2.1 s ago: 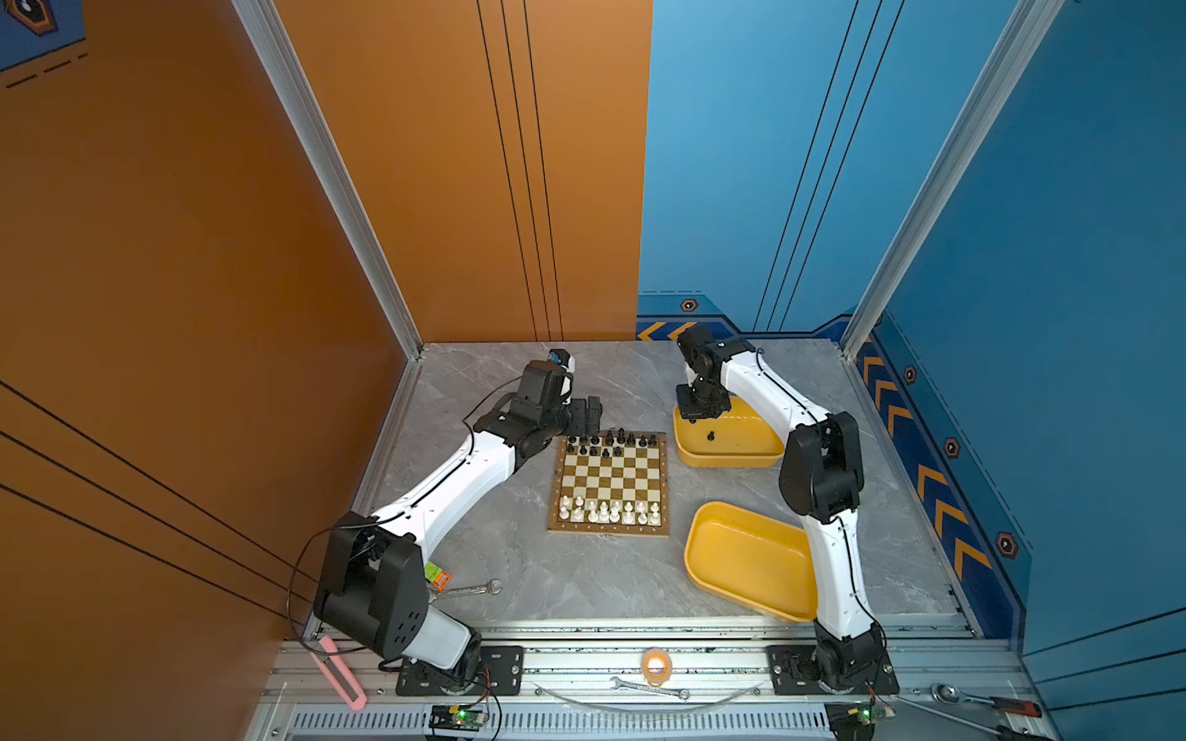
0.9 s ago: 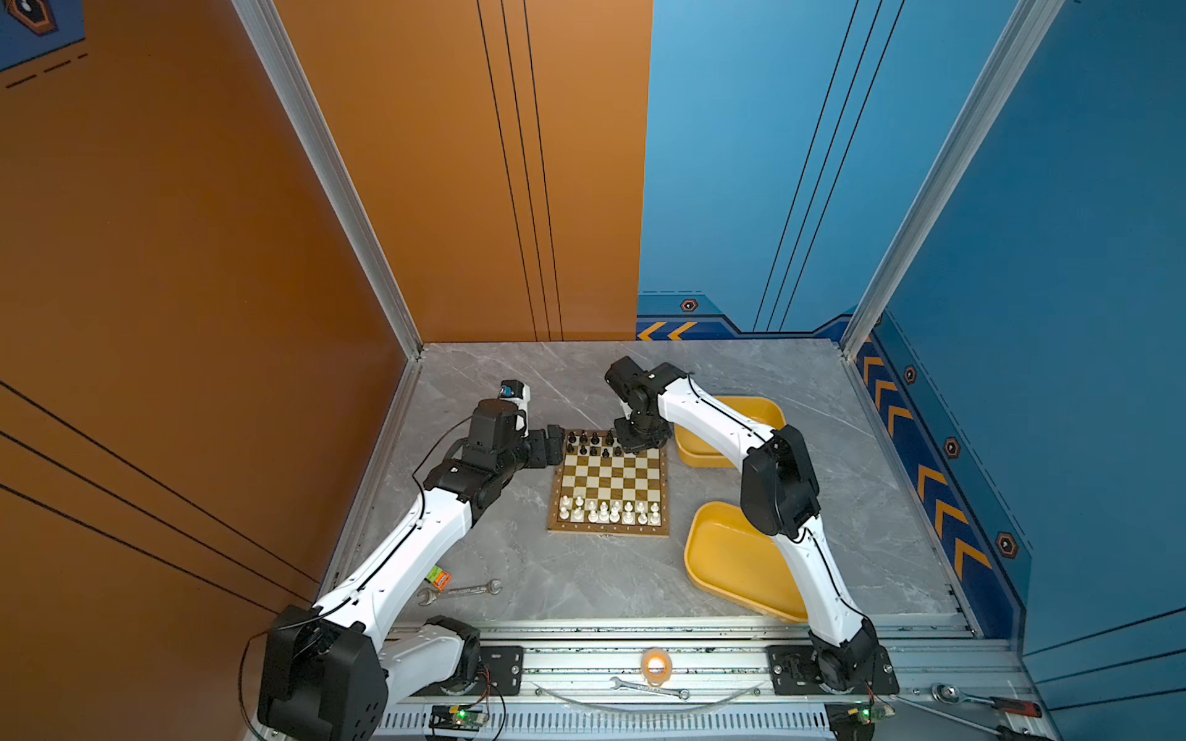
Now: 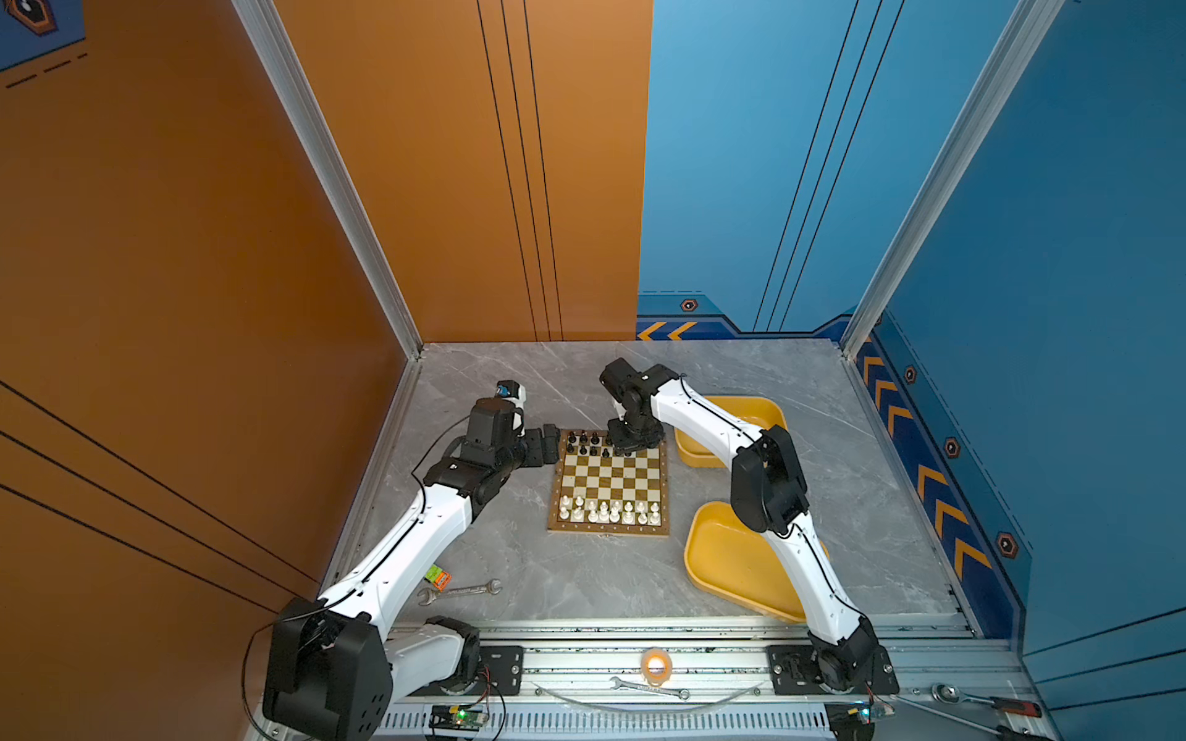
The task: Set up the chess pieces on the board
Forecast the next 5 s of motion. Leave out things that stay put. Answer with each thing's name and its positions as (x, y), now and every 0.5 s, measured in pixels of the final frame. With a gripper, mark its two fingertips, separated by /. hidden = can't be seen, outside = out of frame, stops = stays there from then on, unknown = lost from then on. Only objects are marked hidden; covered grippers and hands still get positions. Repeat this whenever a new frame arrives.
left gripper: (556, 458)/(550, 463) (556, 458)/(550, 463) (556, 458)/(550, 463) (554, 456)/(549, 461) (556, 452)/(550, 458) (588, 439)/(583, 445) (623, 428)/(617, 434) stops
right gripper: (615, 448)/(621, 450) (617, 446)/(625, 450) (617, 445)/(626, 450) (617, 445)/(626, 450) (624, 425)/(633, 429) (683, 412)/(692, 415) (703, 430)/(714, 432) (706, 435)/(715, 437) (706, 434)/(712, 436) (708, 432)/(713, 433) (702, 424)/(708, 426)

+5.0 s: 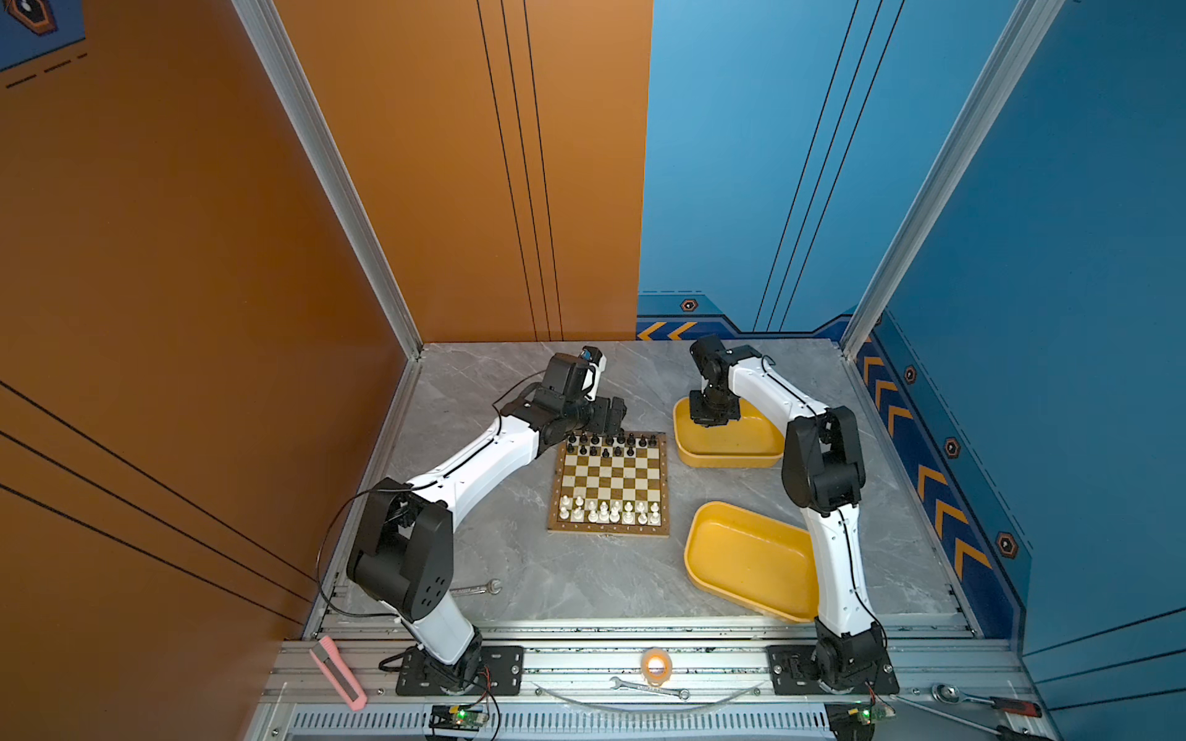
left gripper: (619, 428)/(613, 433) (591, 439)/(586, 445) (578, 445)/(573, 450) (569, 449)/(563, 455) (561, 452)/(555, 458) (558, 452)/(552, 458) (556, 452)/(550, 458) (556, 452)/(550, 458) (556, 452)/(550, 458) (558, 450)/(552, 456) (567, 439)/(561, 445)
right gripper: (702, 424)/(708, 426) (671, 426)/(676, 428) (655, 432)/(660, 434) (642, 439)/(647, 441) (634, 447)/(640, 449) (628, 448)/(634, 450) (628, 448)/(634, 450) (626, 446)/(636, 448) (626, 446)/(636, 448) (630, 445)/(639, 446) (669, 402)/(678, 406)

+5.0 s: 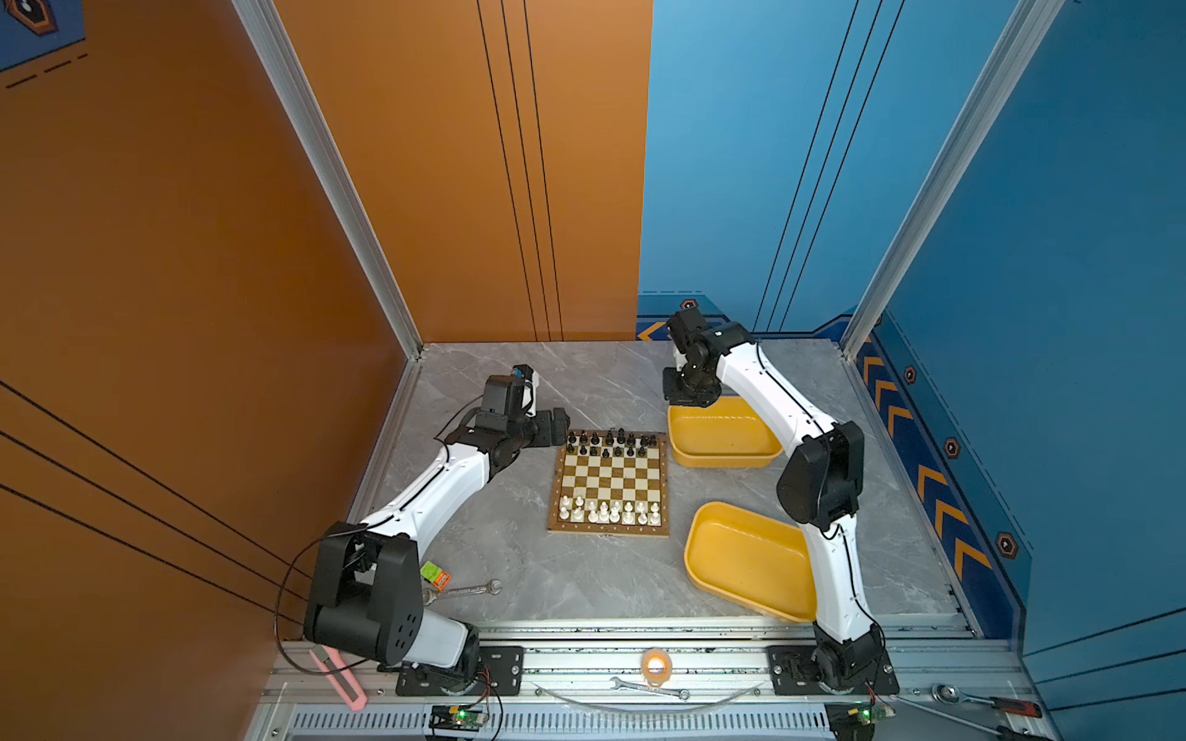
yellow plastic tray: (726, 432) (726, 432) (729, 441) (735, 459) (737, 465) (734, 449) (732, 430) (732, 428) (725, 409) (723, 399) (723, 398)
black chess pawn: hidden hidden hidden hidden hidden hidden (758, 454) (758, 454) (724, 424) (706, 390) (707, 382)
left gripper: (567, 439)/(561, 445) (606, 407)/(602, 412) (622, 396)/(619, 401) (625, 393)/(621, 399) (626, 386)/(622, 392) (618, 372)/(615, 378) (614, 364)/(610, 370) (613, 362)/(610, 367) (619, 381)/(616, 386) (616, 388)/(613, 394) (622, 391)/(618, 396)
right gripper: (669, 402)/(678, 406) (714, 444)/(725, 447) (730, 462)/(741, 465) (739, 484)/(751, 486) (735, 491)/(746, 492) (724, 472)/(735, 474) (724, 424)/(735, 429) (764, 393)/(773, 397) (767, 412)/(776, 416) (756, 413)/(766, 416) (727, 391)/(737, 394)

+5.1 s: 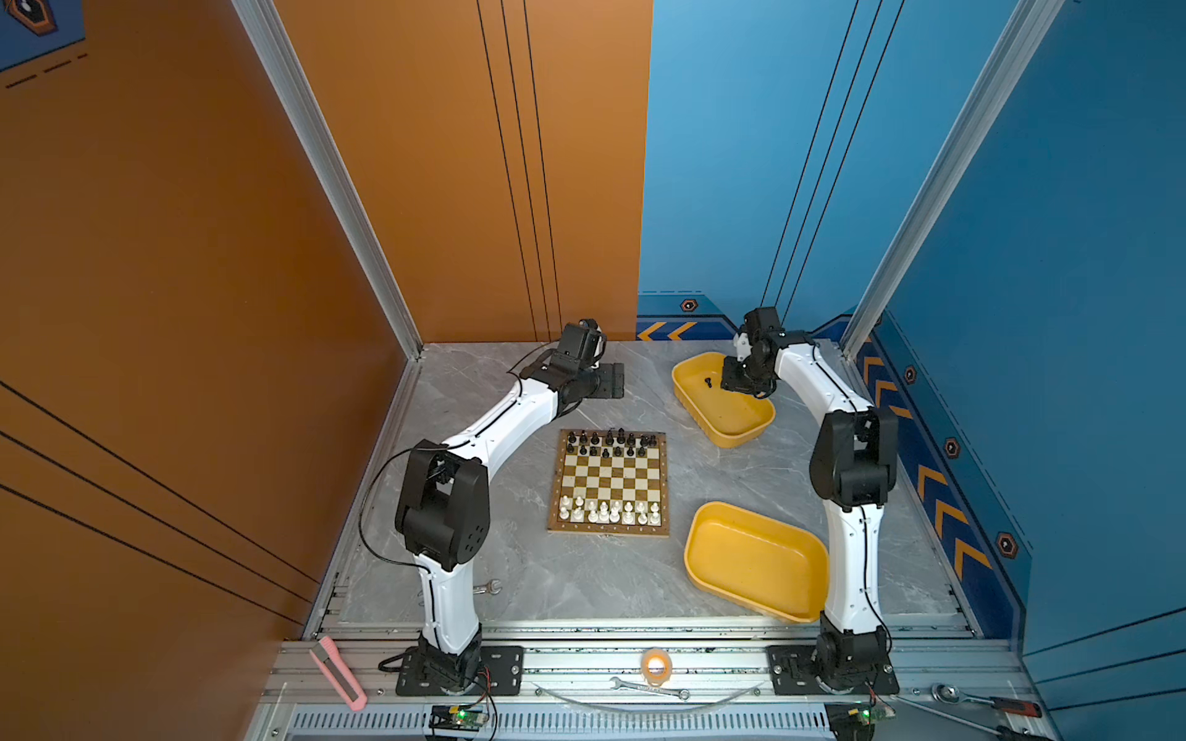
black chess pawn: (708, 382) (716, 388) (725, 391) (728, 397) (729, 398) (730, 398) (732, 396) (729, 394) (720, 375) (715, 337) (708, 330)
left gripper: (623, 391)/(619, 396) (630, 373)/(627, 379) (632, 376)/(628, 382) (630, 380)/(626, 386) (626, 383)/(623, 389) (627, 383)/(623, 389) (628, 381)/(625, 387) (632, 378)/(628, 384) (645, 367)/(642, 376) (673, 353)/(669, 362) (694, 350)/(691, 360)
right gripper: (723, 387)/(732, 391) (712, 388)/(722, 392) (716, 386)/(727, 391) (719, 393)/(730, 397) (722, 396)/(732, 398) (727, 396)/(734, 398) (729, 395)/(735, 396) (727, 393)/(731, 395) (718, 373)/(722, 377) (713, 335)/(716, 339) (707, 328)/(708, 332)

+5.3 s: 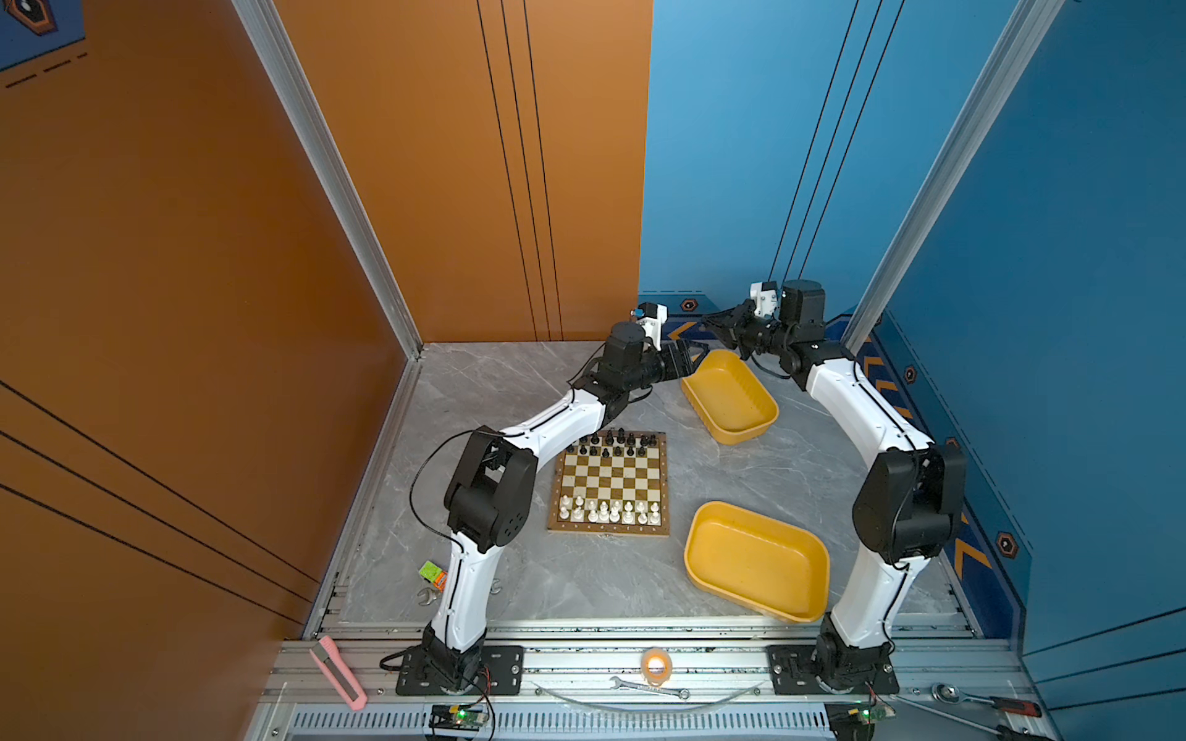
left gripper: (706, 348)/(702, 359) (706, 339)/(704, 348) (706, 334)/(704, 342) (703, 330)/(701, 338) (699, 330)/(699, 336) (697, 330)/(697, 334) (695, 328)/(695, 332) (689, 328)/(689, 332) (690, 329)/(690, 333) (694, 336)/(694, 339) (702, 330)/(702, 334)
right gripper: (704, 324)/(704, 328) (701, 332)/(701, 336) (700, 333)/(700, 337) (699, 330)/(699, 334) (697, 330)/(697, 333) (697, 328)/(697, 333) (697, 325)/(697, 333) (691, 320)/(692, 335) (694, 328)/(696, 343) (723, 327)/(722, 343) (725, 331)/(723, 344)

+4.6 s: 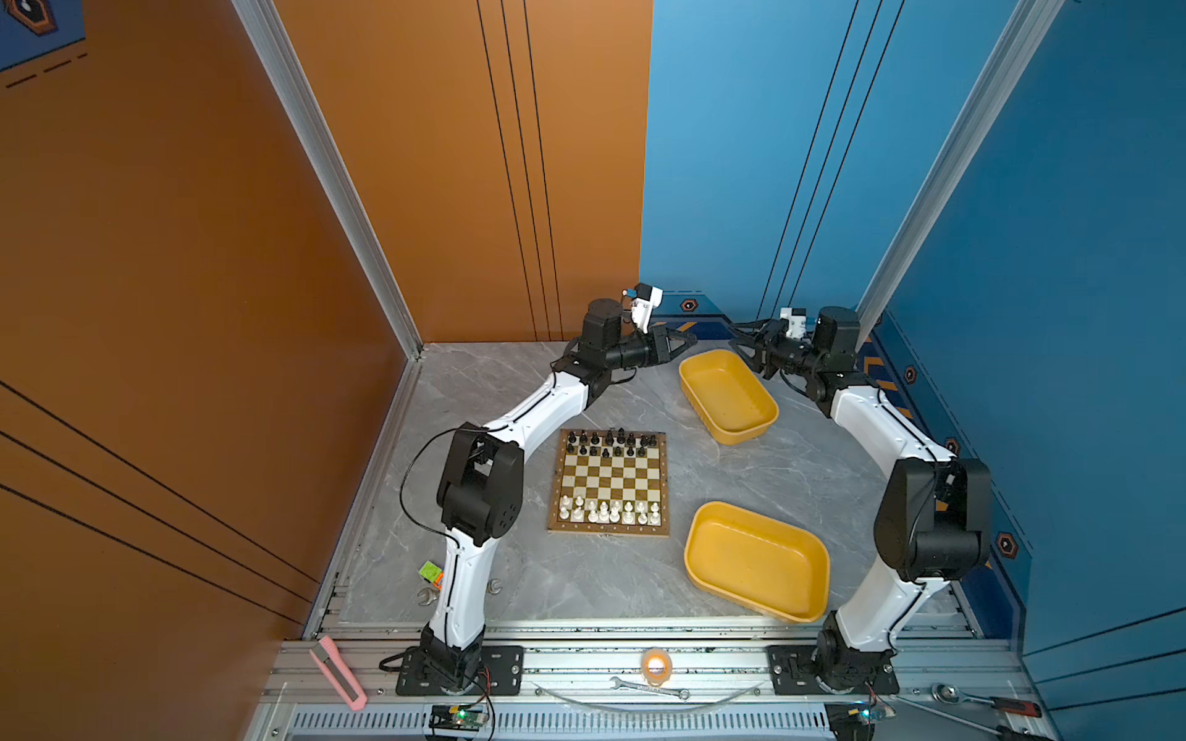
right gripper: (730, 326)/(728, 343) (724, 330)/(722, 342) (720, 325)/(717, 336) (714, 330)/(713, 342) stops

